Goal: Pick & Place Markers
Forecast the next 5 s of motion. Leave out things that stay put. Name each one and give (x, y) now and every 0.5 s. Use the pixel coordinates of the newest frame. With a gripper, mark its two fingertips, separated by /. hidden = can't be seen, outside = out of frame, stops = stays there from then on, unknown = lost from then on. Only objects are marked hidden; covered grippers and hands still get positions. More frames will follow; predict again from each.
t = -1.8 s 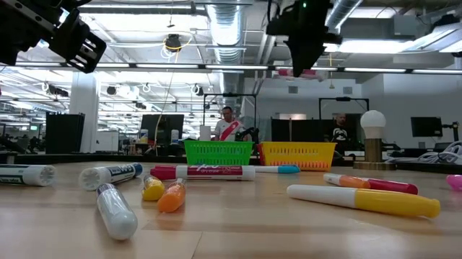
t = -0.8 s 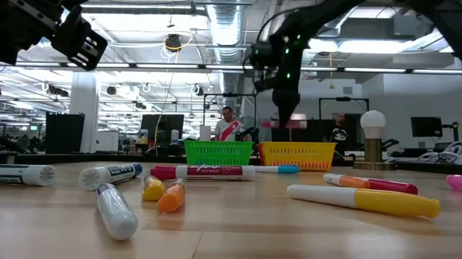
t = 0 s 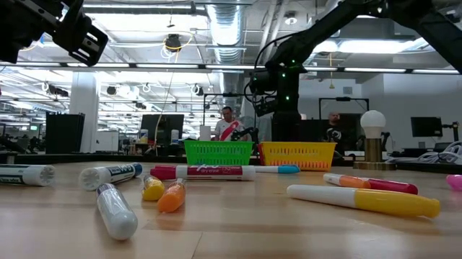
pink dry-erase marker: (287, 155) (285, 156) (289, 165) stops
robot's right gripper: (284, 149)/(284, 148) (279, 149)/(279, 148) (287, 147)/(285, 144) (280, 117)/(279, 116) (270, 60)/(270, 61) (290, 52)/(292, 54) (315, 22)/(316, 26) outside/(339, 5) (359, 8)/(358, 15) outside/(366, 2) (360, 3)/(358, 13)

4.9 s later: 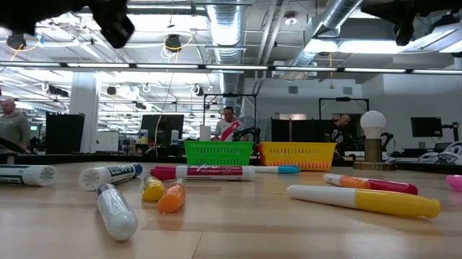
blue dry-erase marker: (110, 176) (110, 176) (110, 176) (110, 176) (110, 176) (110, 176) (110, 176) (110, 176) (110, 176) (110, 176) (74, 174)
robot's left gripper: outside (170, 4)/outside (161, 55)/(156, 3) (175, 77)/(182, 34) (159, 99)/(177, 63) (150, 73)/(169, 44) (133, 111)/(167, 91) (119, 136)/(157, 119) (104, 161)/(145, 148) (81, 185)/(126, 177) (70, 183)/(110, 182)
robot's right gripper: (362, 1)/(360, 11) (356, 12)/(354, 22) (355, 9)/(352, 19) (357, 4)/(353, 15) (358, 17)/(354, 27) (367, 14)/(361, 24) (367, 11)/(361, 22) stops

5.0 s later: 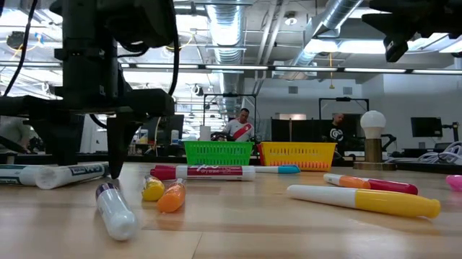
blue dry-erase marker: (74, 174) (83, 175) (93, 175) (95, 175) (93, 175) (97, 169) (113, 144) (167, 53) (227, 14) (236, 13) (244, 13)
robot's left gripper: (70, 183)/(110, 182) (65, 184)/(110, 180) (73, 184)/(116, 180) (73, 185)/(115, 181) (73, 186)/(116, 181) (86, 185)/(108, 183) (119, 158)/(130, 156) (175, 67)/(181, 61) (231, 23)/(235, 15) (251, 26)/(254, 18) (254, 20)/(257, 12)
robot's right gripper: (367, 8)/(361, 19) (367, 5)/(361, 15) (367, 4)/(361, 15) (368, 4)/(361, 15) (368, 4)/(361, 15) (368, 4)/(361, 15) (368, 5)/(361, 16) (367, 3)/(361, 15) (362, 8)/(357, 20) (358, 14)/(355, 24) (332, 10)/(328, 23)

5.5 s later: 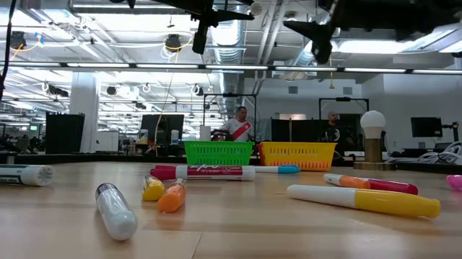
blue dry-erase marker: (253, 12) (253, 12) (252, 14) (252, 19) (253, 26) (258, 34) (284, 69) (285, 97) (286, 124) (287, 138) (292, 160)
robot's left gripper: (255, 15)/(257, 7) (255, 15)/(257, 7) (255, 18)/(257, 10) (254, 19)/(257, 10) (252, 27)/(259, 2) (240, 22)/outside (195, 45)/(204, 16) (179, 71)/(189, 45) (176, 69)/(185, 44) stops
robot's right gripper: outside/(281, 23) outside/(251, 28) (241, 2)/(238, 32) (240, 14)/(240, 22) (241, 15)/(240, 22) (244, 25)/(243, 32) (276, 77)/(276, 81) (279, 94)/(280, 94) (287, 134)/(287, 133) (291, 152)/(291, 150) (290, 151)/(289, 150)

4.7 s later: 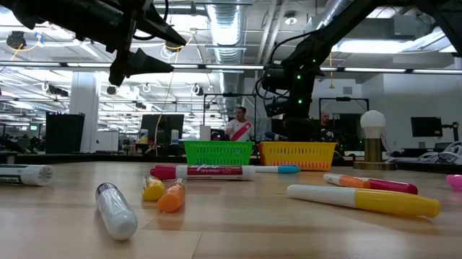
blue dry-erase marker: (287, 142) (292, 160) stops
robot's left gripper: (176, 69)/(186, 44) (176, 69)/(186, 43) (176, 69)/(186, 43) (176, 69)/(186, 43) (177, 68)/(186, 42) (178, 65)/(187, 39) (188, 41)/(192, 6) (194, 30)/outside (162, 84)/(173, 46) (177, 66)/(190, 22) (107, 56)/(110, 16)
robot's right gripper: (290, 151)/(290, 150) (290, 152)/(289, 149) (281, 121)/(282, 119) (283, 38)/(284, 41) outside outside outside/(374, 8) outside/(381, 9) outside/(381, 9) outside/(381, 10) (386, 4)/(381, 14)

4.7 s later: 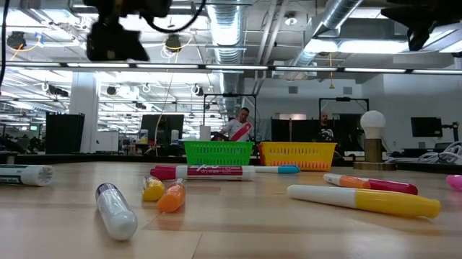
green dry-erase marker: (20, 175) (20, 175) (20, 175) (20, 175) (20, 175) (20, 175) (20, 175) (21, 175) (28, 174) (41, 164) (79, 118)
robot's left gripper: (149, 62)/(161, 18) (59, 79)/(48, 57) (35, 113)/outside (17, 142)/outside (28, 163)/outside (6, 184)/outside (15, 185)/outside (17, 186)/outside (16, 186)/outside (21, 186)/(12, 188) (79, 138)/(78, 135)

